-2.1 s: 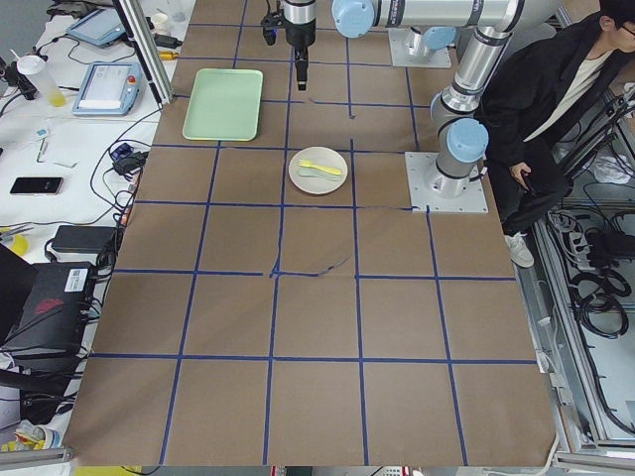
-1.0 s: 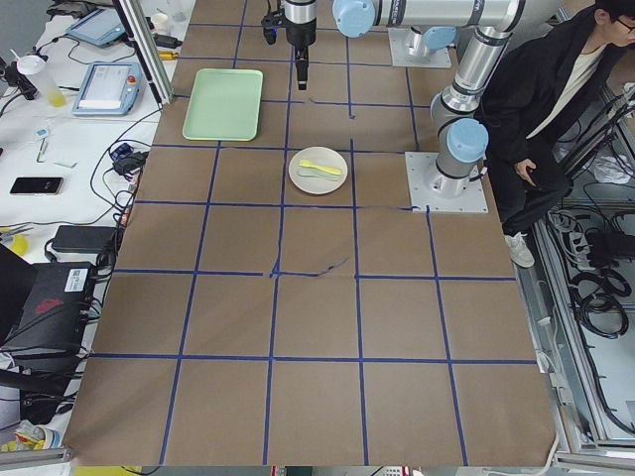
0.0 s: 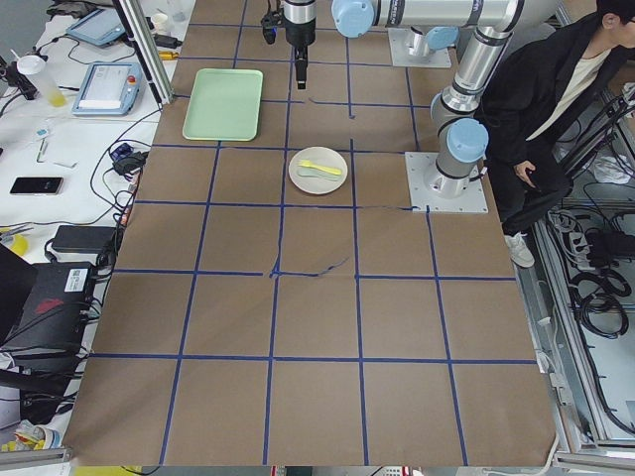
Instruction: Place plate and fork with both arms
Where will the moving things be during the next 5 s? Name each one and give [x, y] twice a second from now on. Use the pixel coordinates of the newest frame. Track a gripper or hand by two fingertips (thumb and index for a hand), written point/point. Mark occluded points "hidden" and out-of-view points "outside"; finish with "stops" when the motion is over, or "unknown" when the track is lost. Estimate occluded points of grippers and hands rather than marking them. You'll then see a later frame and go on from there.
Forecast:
white round plate: [317, 171] [317, 171] [317, 171] [317, 171] [317, 171] [317, 171] [317, 171] [314, 168] [308, 163] [299, 155] [270, 132]
yellow plastic fork: [320, 168] [320, 168] [320, 168] [320, 168] [320, 168] [320, 168] [320, 168] [317, 165] [311, 161] [301, 154] [273, 130]
pale green spoon: [319, 175] [319, 175] [319, 175] [319, 175] [319, 175] [319, 175] [319, 175] [315, 172] [309, 167] [304, 164] hidden
human hand on the left: [534, 169]/[535, 187] [534, 169]/[535, 188] [535, 169]/[535, 188] [547, 155]/[550, 173] [565, 131]/[572, 146] [535, 137]/[539, 149] [506, 143]/[506, 152] [499, 150]/[499, 158] [505, 158]/[506, 166] [510, 166]/[512, 173] [509, 166]/[511, 173]
human hand on the right: outside outside outside outside outside outside [570, 101]/[570, 114] [573, 101]/[574, 115] [577, 100]/[580, 115] [581, 99]/[584, 116] [582, 97]/[585, 113]
robot's left gripper: [302, 89]/[301, 69] [302, 90]/[301, 70] [299, 111]/[302, 91] [300, 177]/[303, 154] [308, 199]/[311, 178] [316, 202]/[316, 187] [318, 198]/[319, 192] [319, 196]/[319, 193] [318, 195]/[318, 194] [300, 177]/[300, 176] [273, 149]/[273, 148]

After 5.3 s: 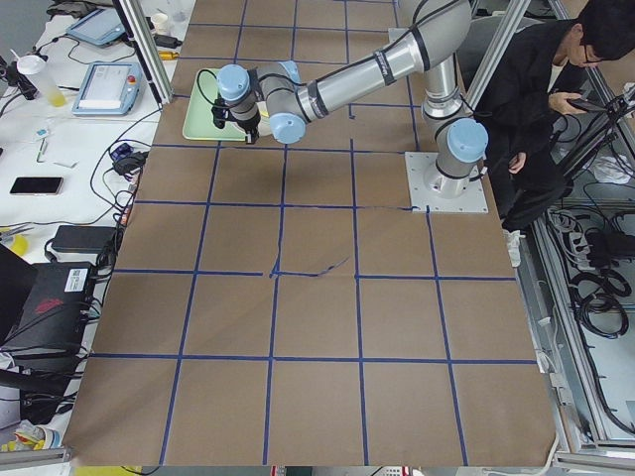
white round plate: [256, 120] [240, 107] [224, 96] [225, 101] stops
yellow plastic fork: [258, 118] hidden hidden hidden hidden hidden [225, 102] stops
robot's left gripper: [257, 137]/[257, 136] [238, 119]/[238, 118] [226, 112]/[226, 111] [224, 116]/[224, 115] [225, 119]/[226, 108] [231, 110]/[234, 88] [259, 87]/[260, 66] [282, 68]/[283, 49] [300, 67]/[301, 48] stops
robot's right gripper: outside outside outside outside outside outside outside outside outside [281, 22]/[282, 7] [238, 58]/[240, 44]

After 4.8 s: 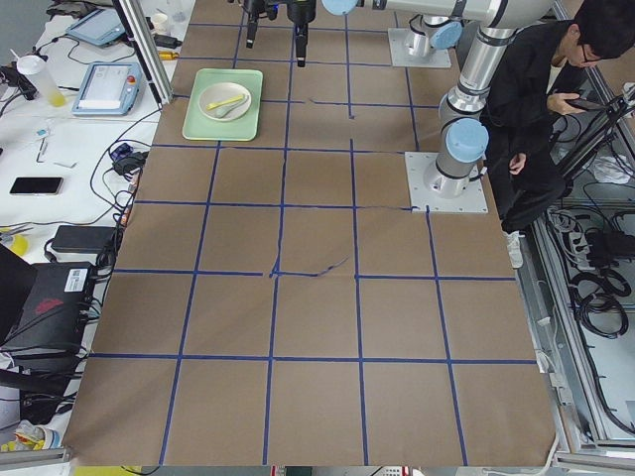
robot's right gripper: [249, 49]/[252, 35] [229, 81]/[226, 68] [238, 96]/[229, 83] [237, 98]/[225, 85] [233, 98]/[224, 88] [229, 100]/[221, 90] [232, 102]/[224, 93] [232, 102]/[225, 95] stops

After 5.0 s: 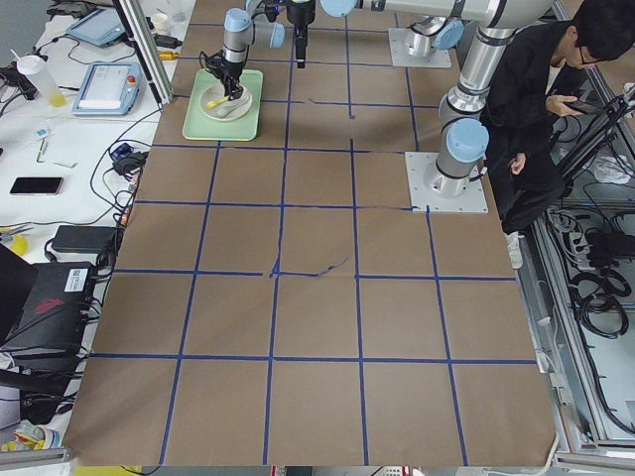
yellow plastic fork: [224, 99] [226, 92] [228, 86] [232, 80] stops
robot's right gripper: [231, 102]/[227, 97] [231, 96]/[228, 93] [242, 80]/[241, 76] [243, 78]/[244, 74] [239, 80]/[240, 75] [234, 68]/[235, 54] [257, 33]/[256, 19] outside outside outside outside

